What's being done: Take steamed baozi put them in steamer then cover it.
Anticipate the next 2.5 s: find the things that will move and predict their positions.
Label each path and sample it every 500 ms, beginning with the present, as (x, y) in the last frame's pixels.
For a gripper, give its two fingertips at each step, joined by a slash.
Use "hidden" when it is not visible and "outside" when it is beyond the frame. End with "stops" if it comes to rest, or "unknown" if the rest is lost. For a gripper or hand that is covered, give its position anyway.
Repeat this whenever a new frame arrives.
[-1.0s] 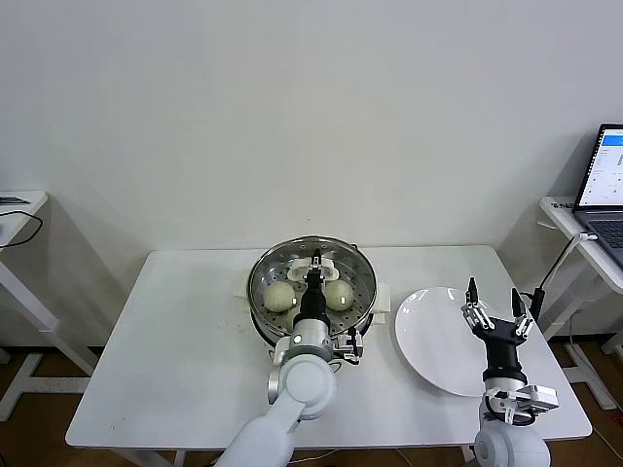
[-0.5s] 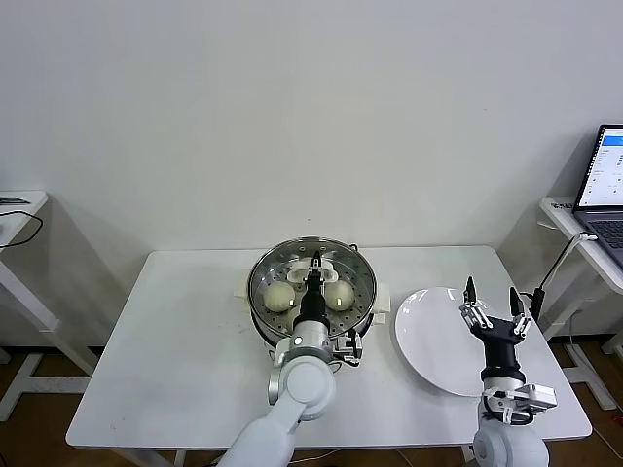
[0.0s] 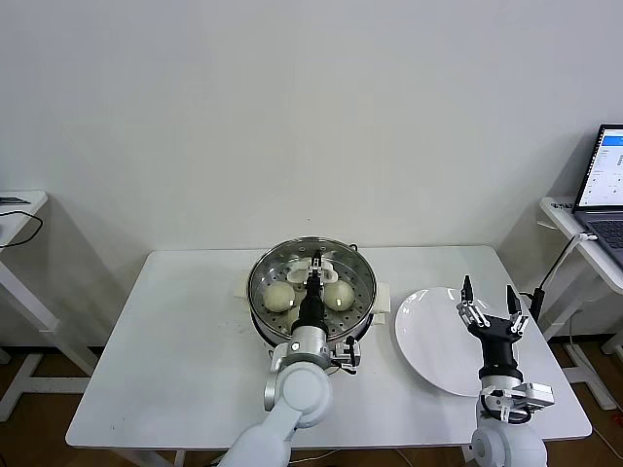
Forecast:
robot's left gripper: (319, 253)/(319, 261) (307, 252)/(308, 276) (234, 245)/(260, 272) (166, 278)/(213, 293) (155, 292)/(204, 301) (151, 296)/(200, 304)
robot's right gripper: (514, 289)/(473, 279) (515, 288)/(473, 279) (510, 285)/(468, 278) (501, 281)/(458, 277) (497, 284)/(454, 281) (497, 285)/(453, 283)

